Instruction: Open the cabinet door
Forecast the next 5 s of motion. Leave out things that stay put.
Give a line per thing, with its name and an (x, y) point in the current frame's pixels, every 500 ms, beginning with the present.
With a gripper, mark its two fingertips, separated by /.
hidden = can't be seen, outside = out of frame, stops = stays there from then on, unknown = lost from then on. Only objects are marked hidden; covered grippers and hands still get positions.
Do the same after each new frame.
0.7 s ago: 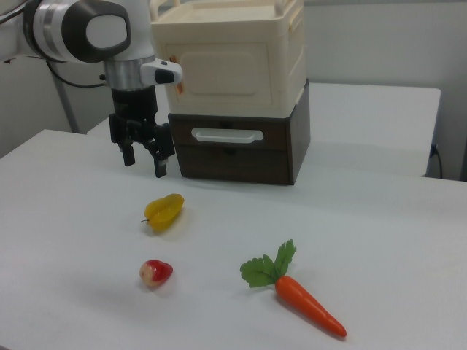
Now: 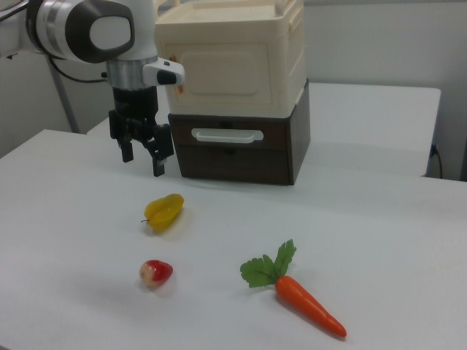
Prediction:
cream cabinet door with copper handle: (219, 74) (219, 74) (219, 74) (219, 74) (220, 70) (219, 71) (218, 73) (218, 73) (219, 78) (220, 85) (223, 91)
black robot gripper: (127, 161)/(159, 175) (140, 131)/(171, 143) (153, 101)/(183, 112) (166, 71)/(194, 80) (168, 64)/(195, 73) (169, 62)/(187, 68) (171, 61)/(178, 64) (171, 61)/(177, 63) (169, 75)/(175, 77) (165, 95)/(173, 96) (160, 114)/(171, 114)

